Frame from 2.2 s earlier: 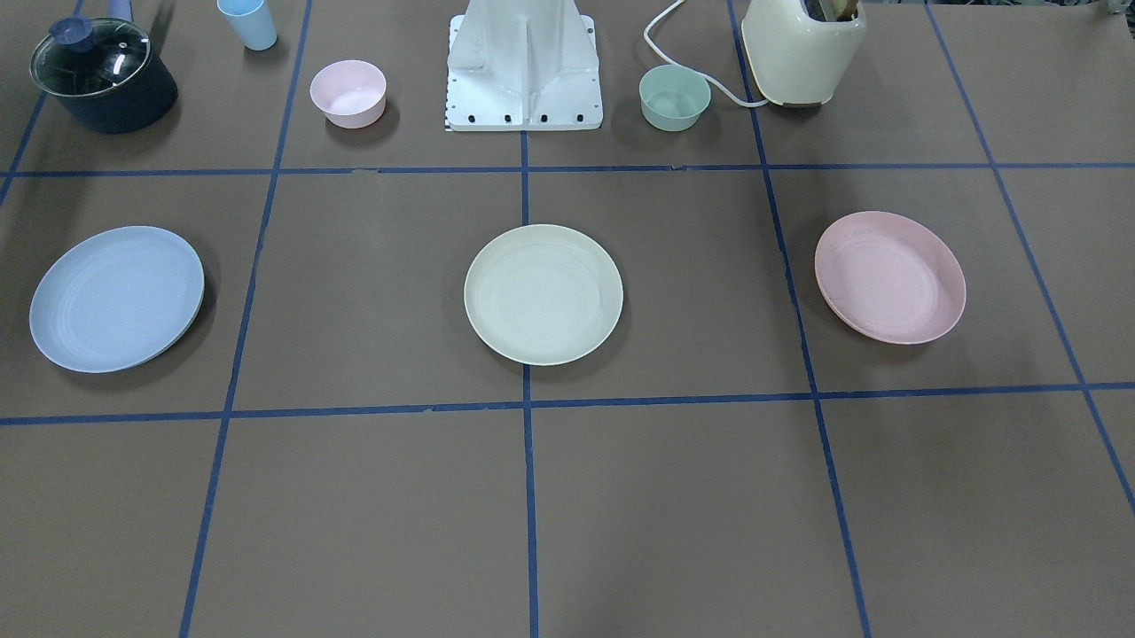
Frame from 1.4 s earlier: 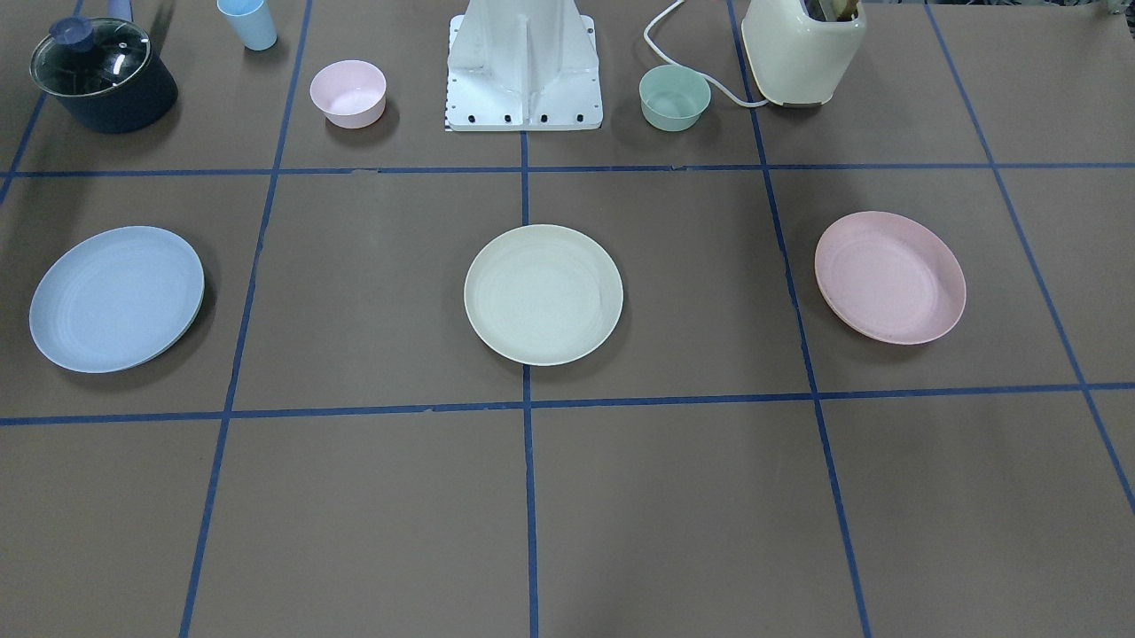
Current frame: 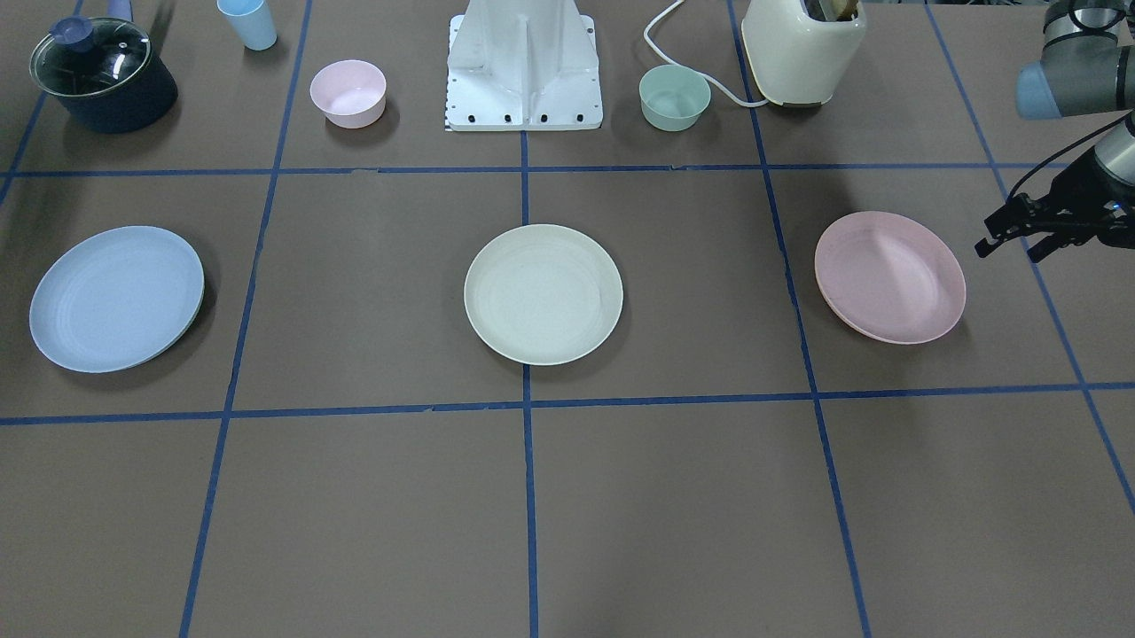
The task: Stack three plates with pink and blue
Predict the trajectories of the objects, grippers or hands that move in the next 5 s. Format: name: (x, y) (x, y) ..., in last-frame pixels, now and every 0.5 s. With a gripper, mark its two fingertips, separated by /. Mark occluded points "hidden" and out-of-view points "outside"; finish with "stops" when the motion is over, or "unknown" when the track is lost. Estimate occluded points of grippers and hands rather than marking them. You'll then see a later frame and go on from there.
pink plate: (890, 276) (890, 276) (890, 276) (890, 276) (882, 254) (868, 227) (830, 232) (764, 243) (669, 261) (574, 279) (546, 290)
blue plate: (117, 298) (117, 298) (117, 298) (117, 298) (117, 298) (117, 298) (115, 298) (117, 292) (124, 279) (131, 267) (152, 265)
robot's left gripper: (1038, 261)/(986, 255) (1004, 262)/(956, 258) (971, 265)/(929, 262) (947, 266)/(933, 265) (938, 238)/(935, 238) (936, 215)/(934, 215) (912, 220)/(910, 220) (835, 232)/(832, 232) (695, 239)/(692, 240) (634, 265)/(632, 265) (630, 258)/(606, 259)
robot's right gripper: outside outside (12, 291)/outside (37, 288)/outside (58, 288)/outside (66, 293)/(1, 300) (69, 294)/(19, 299) (59, 295)/(49, 297) (54, 279)/(50, 280) (49, 271)/(45, 272) (65, 268)/(62, 268)

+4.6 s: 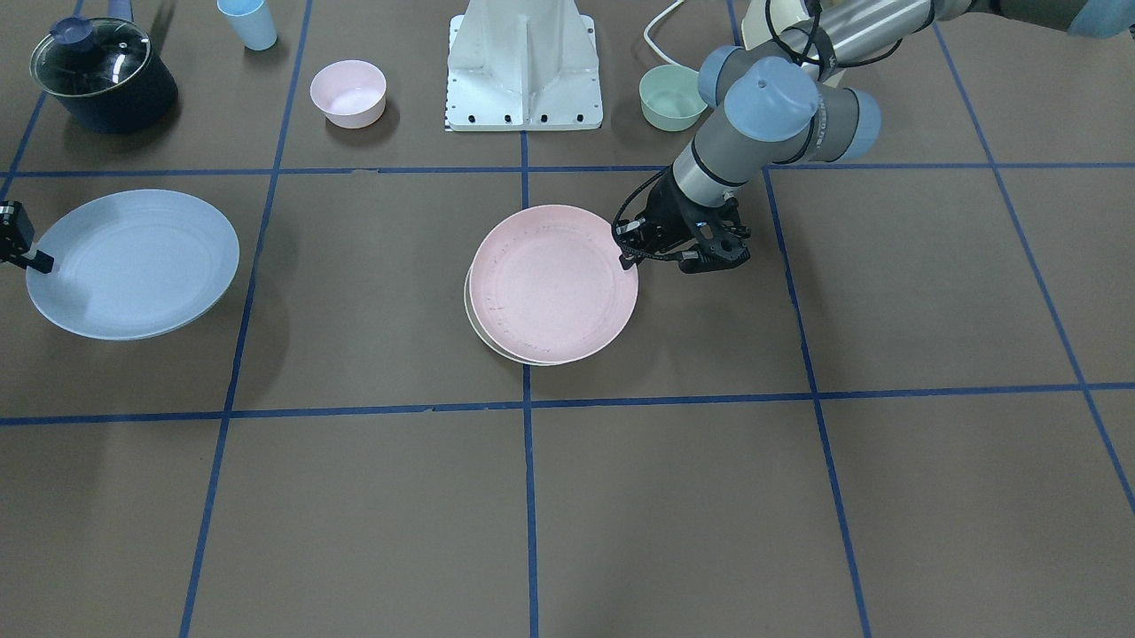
blue plate: (133, 264) (158, 266) (297, 278) (432, 276) (532, 269) (539, 284) stops
robot's left gripper: (630, 265)/(627, 265) (635, 258)/(605, 259) (725, 281)/(671, 283) (856, 309)/(796, 308) (957, 312)/(893, 307) (966, 311)/(901, 307) (981, 312)/(914, 305) (1110, 312)/(1031, 300) outside outside outside
robot's right gripper: (52, 268)/(49, 269) (73, 268)/(70, 269) (200, 279)/(197, 279) (378, 269)/(374, 270) (460, 261)/(457, 261) (469, 265)/(450, 267) (392, 285)/(330, 287) (189, 286)/(105, 297) outside outside outside

